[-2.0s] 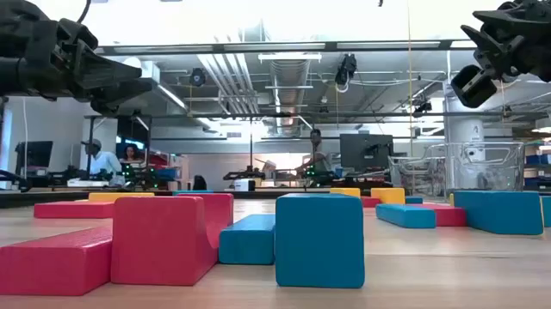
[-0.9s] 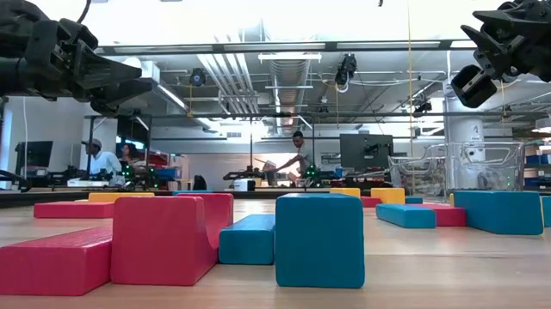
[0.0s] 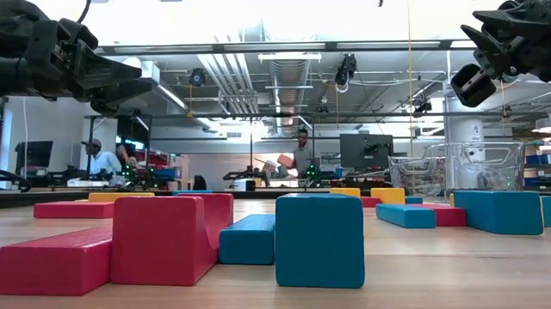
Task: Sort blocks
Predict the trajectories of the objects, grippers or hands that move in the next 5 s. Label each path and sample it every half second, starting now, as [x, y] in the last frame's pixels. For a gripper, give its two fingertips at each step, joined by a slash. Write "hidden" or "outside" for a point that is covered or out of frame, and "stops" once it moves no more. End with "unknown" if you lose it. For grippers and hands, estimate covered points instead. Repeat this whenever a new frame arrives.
left gripper: [153, 85]/[142, 72] [144, 35]/[127, 7] outside outside [171, 64]/[178, 51] [175, 68]/[183, 56] [181, 77]/[190, 66] [196, 102]/[208, 94] [230, 112]/[241, 99] [255, 55]/[257, 47] outside
right gripper: [461, 27]/[473, 14] [455, 13]/[465, 0] outside outside [354, 70]/[349, 62] [332, 88]/[327, 81] [322, 106]/[316, 102] [322, 106]/[315, 102] [319, 102]/[313, 98] [337, 116]/[331, 112] [341, 142]/[344, 140]

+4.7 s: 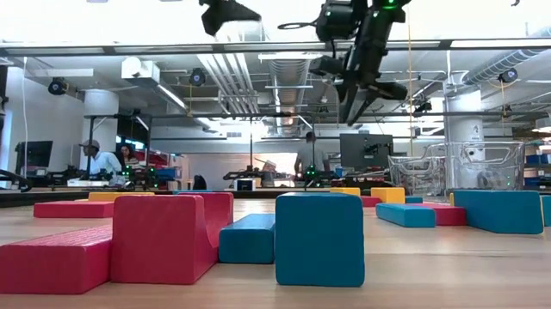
small yellow block: [345, 197] [345, 197] [345, 197] [345, 197] [343, 197] [341, 197] [325, 151] [360, 131] [406, 118] [431, 135] [449, 160]
right gripper: [350, 125]/[343, 122] [336, 153]/[346, 152] [322, 181]/[349, 183] [325, 197]/[352, 198] [324, 197]/[349, 198] [325, 198]/[344, 197] [310, 157]/[330, 153] [345, 138]/[365, 133] [393, 125]/[413, 119] [417, 142]/[436, 137] [435, 167]/[454, 161]

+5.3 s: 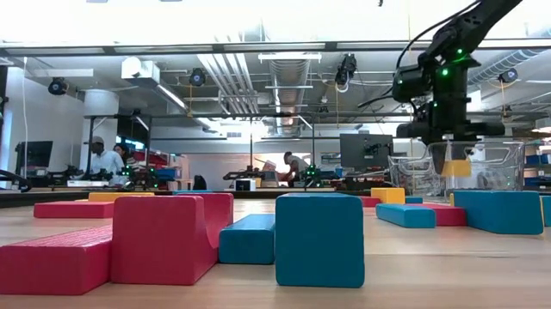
small yellow block: [455, 168] [461, 177] [461, 193] stops
left gripper: outside outside outside outside outside outside outside [226, 61]/[237, 43] [223, 103]/[228, 94] [215, 147]/[221, 144] [209, 174]/[212, 172]
right gripper: [439, 174]/[460, 169] [444, 182]/[470, 172] [445, 183]/[463, 181] [409, 130]/[417, 128] [373, 77]/[372, 75] [374, 48]/[371, 45] [385, 24]/[382, 21] [392, 7]/[389, 3] [384, 14]/[380, 10] [383, 17]/[379, 13] [381, 20]/[378, 15]

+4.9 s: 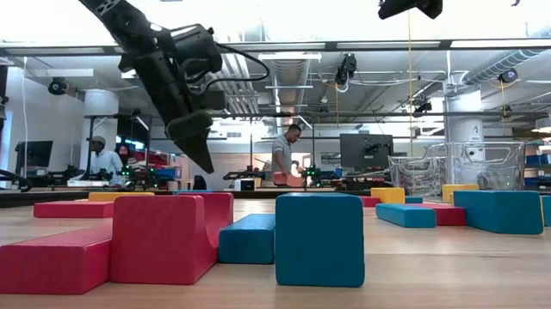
left gripper: [209, 173]/[213, 172] [208, 176]/[211, 174] [205, 180]/[209, 179] [197, 193]/[201, 194] [196, 196]/[199, 198] [200, 196]/[204, 197] [211, 193]/[215, 194] [223, 188]/[228, 188] [237, 181]/[242, 180] [233, 200]/[241, 202] [235, 197]/[242, 198]
right gripper: [381, 19]/[378, 15] [381, 22]/[377, 18] [381, 25]/[377, 22] [381, 28]/[377, 25] stops

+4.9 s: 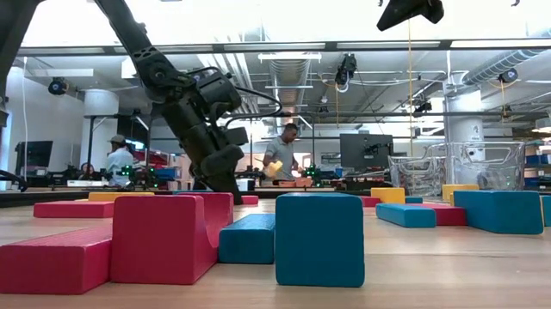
flat red block: [233, 200] [233, 173] [131, 66] [69, 1] hidden hidden hidden hidden hidden hidden hidden
left gripper: [235, 203]/[242, 204] [235, 173]/[242, 174] outside outside outside outside outside [81, 19]/[88, 1] [116, 30]/[121, 18] [152, 41]/[155, 36] [154, 44]/[157, 38]
right gripper: [381, 31]/[377, 27] [381, 31]/[377, 27] [377, 33]/[374, 29] [370, 40]/[367, 37] [366, 52]/[362, 49] [369, 54]/[366, 51] [368, 51]/[364, 47] [343, 24]/[341, 19] [336, 28]/[333, 24] [337, 47]/[336, 43] [353, 87]/[362, 80]

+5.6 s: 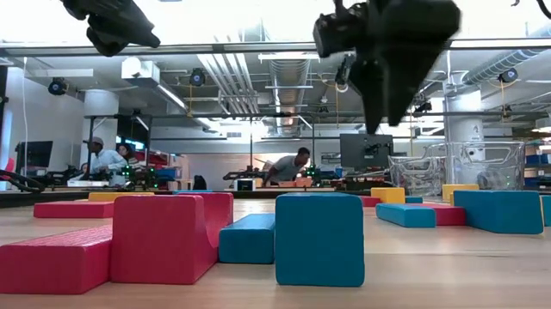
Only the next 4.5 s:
thick blue block: [498, 212] [498, 212] [498, 212] [497, 207] [495, 184] [493, 160] [502, 118] [544, 23] hidden hidden
left gripper: [157, 47]/[160, 41] [158, 50]/[161, 44] [158, 50]/[161, 44] [160, 51]/[163, 45] [164, 55]/[165, 45] [167, 58]/[167, 45] [172, 54]/[170, 36] [180, 26]/[178, 3] outside outside
right gripper: [371, 134]/[394, 124] [402, 166]/[438, 164] [444, 165]/[508, 150] [468, 186]/[544, 184] [466, 174]/[536, 173] [463, 162]/[528, 162] [475, 128]/[527, 125] [529, 30]/[549, 13] outside outside

